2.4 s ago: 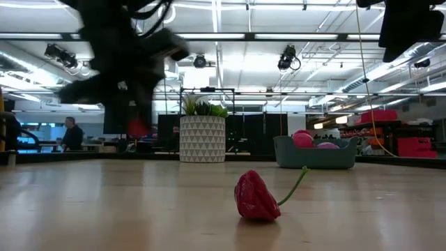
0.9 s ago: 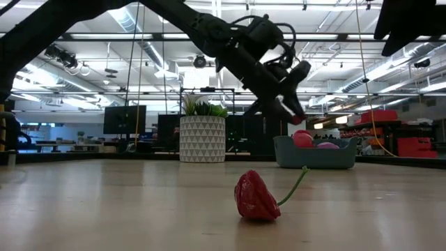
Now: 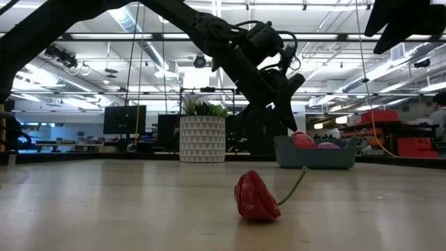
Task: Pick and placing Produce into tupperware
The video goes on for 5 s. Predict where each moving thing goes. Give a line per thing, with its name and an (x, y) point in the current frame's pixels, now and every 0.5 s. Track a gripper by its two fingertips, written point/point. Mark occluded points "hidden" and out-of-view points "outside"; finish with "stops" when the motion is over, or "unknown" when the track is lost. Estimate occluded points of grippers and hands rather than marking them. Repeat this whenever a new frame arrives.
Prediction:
red pepper with green stem: (259, 197) (259, 197) (259, 197) (254, 198) (245, 199) (246, 199) (246, 198) (240, 192) (244, 159) (284, 117) (323, 117)
robot's left gripper: (286, 133)/(296, 129) (289, 83)/(296, 72) (244, 17)/(246, 8) outside (212, 4)/outside stops
robot's right gripper: (368, 36)/(377, 53) (369, 11)/(367, 39) (328, 28)/(312, 74) (315, 145)/(297, 177) (295, 167)/(289, 186) (267, 157)/(267, 178) (280, 161)/(275, 180) (276, 172)/(276, 173) (257, 148)/(257, 148) (306, 86)/(306, 86) (335, 103)/(335, 103)

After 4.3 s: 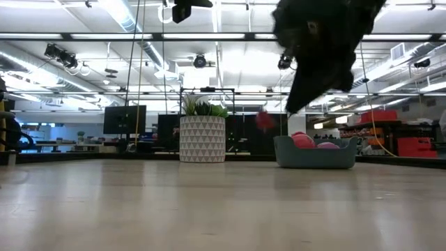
red pepper with green stem: (266, 121) (312, 112) (332, 136) hidden hidden hidden hidden hidden hidden hidden hidden
robot's left gripper: (212, 5)/outside (213, 4)/outside (213, 4)/outside (213, 4)/outside (213, 4)/outside (213, 4)/outside (213, 4)/outside (213, 4)/outside (207, 6)/outside outside outside
robot's right gripper: (288, 114)/(288, 114) (330, 89)/(330, 89) (343, 125)/(343, 125) (349, 133)/(349, 133) (357, 131)/(357, 131) (337, 135)/(337, 135) (338, 136)/(338, 135) (335, 129)/(338, 127) (322, 53)/(324, 54) outside outside

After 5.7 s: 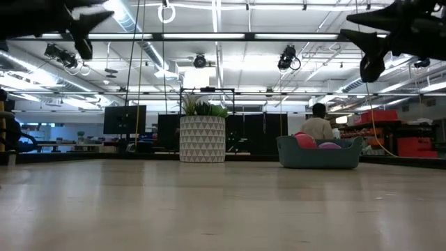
robot's left gripper: (113, 8)/outside (125, 64)/(125, 56) (125, 81)/(125, 74) (125, 81)/(125, 73) (117, 65)/(113, 55) (113, 57)/(108, 46) stops
robot's right gripper: (347, 16)/(340, 29) (336, 50)/(333, 61) (336, 92)/(336, 102) (336, 92)/(336, 102) (338, 78)/(338, 89) (340, 72)/(340, 83) stops

